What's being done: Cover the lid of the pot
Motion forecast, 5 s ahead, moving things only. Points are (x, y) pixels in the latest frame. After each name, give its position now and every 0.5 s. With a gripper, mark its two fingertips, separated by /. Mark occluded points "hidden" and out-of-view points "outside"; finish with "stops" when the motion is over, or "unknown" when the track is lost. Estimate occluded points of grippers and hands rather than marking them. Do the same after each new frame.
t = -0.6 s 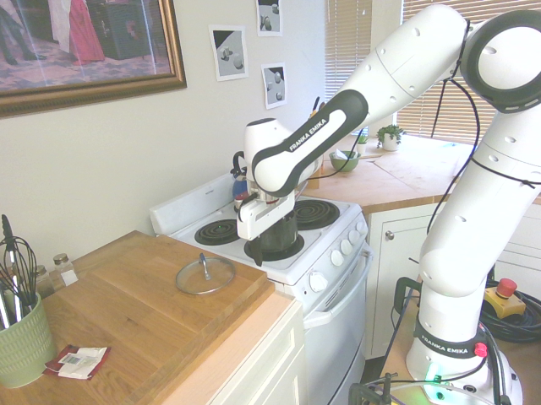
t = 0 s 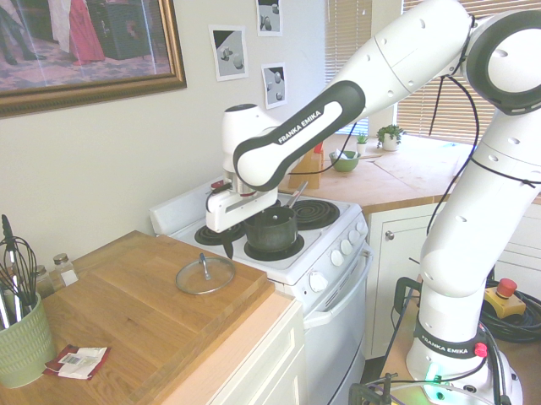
glass pot lid: (205, 275) (205, 275) (205, 275) (205, 275) (205, 275) (205, 274) (204, 271) (203, 266) (215, 220) (246, 202) (263, 206)
robot gripper: (230, 259)/(261, 242) (212, 262)/(245, 248) (195, 264)/(230, 254) (190, 267)/(221, 259) (193, 270)/(216, 264) (195, 270)/(212, 265) (196, 265)/(207, 263) (197, 258)/(203, 256) (209, 211)/(216, 210) (242, 191)/(247, 191) (258, 195)/(264, 195)

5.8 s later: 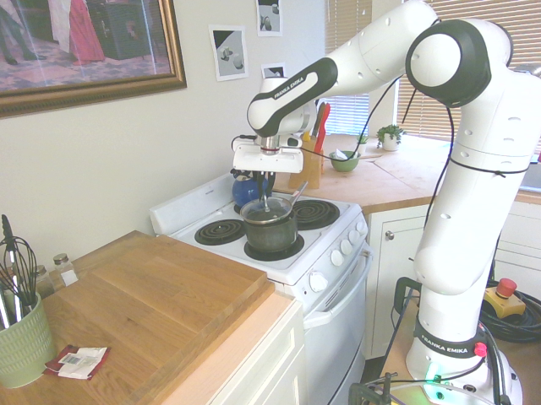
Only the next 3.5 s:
robot gripper: (262, 198)/(268, 197) (265, 201)/(270, 200) (267, 203)/(272, 202) (265, 203)/(271, 202) (263, 203)/(269, 202) (263, 204)/(269, 203) (264, 207)/(270, 206) (264, 209)/(270, 208)

